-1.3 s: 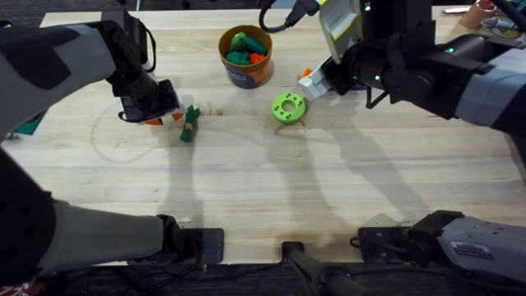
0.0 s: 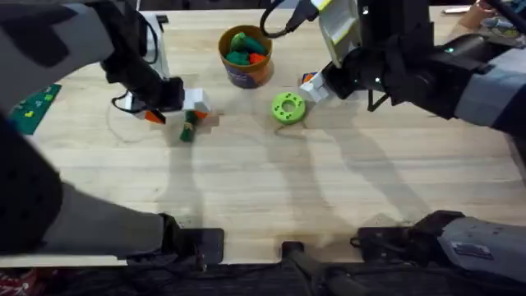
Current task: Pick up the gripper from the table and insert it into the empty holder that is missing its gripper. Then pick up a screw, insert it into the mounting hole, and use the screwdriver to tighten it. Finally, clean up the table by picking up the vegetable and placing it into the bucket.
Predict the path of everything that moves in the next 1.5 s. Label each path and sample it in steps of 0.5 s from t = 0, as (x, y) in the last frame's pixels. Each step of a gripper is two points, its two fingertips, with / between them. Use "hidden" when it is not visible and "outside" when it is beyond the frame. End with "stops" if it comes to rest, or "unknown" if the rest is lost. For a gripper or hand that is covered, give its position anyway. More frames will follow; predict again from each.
green toy asparagus bundle: (190, 123) (194, 112) (207, 92) (245, 44)
left gripper: (164, 123)/(199, 118) (180, 112)/(201, 110) (203, 90)/(212, 91) (240, 39)/(249, 39)

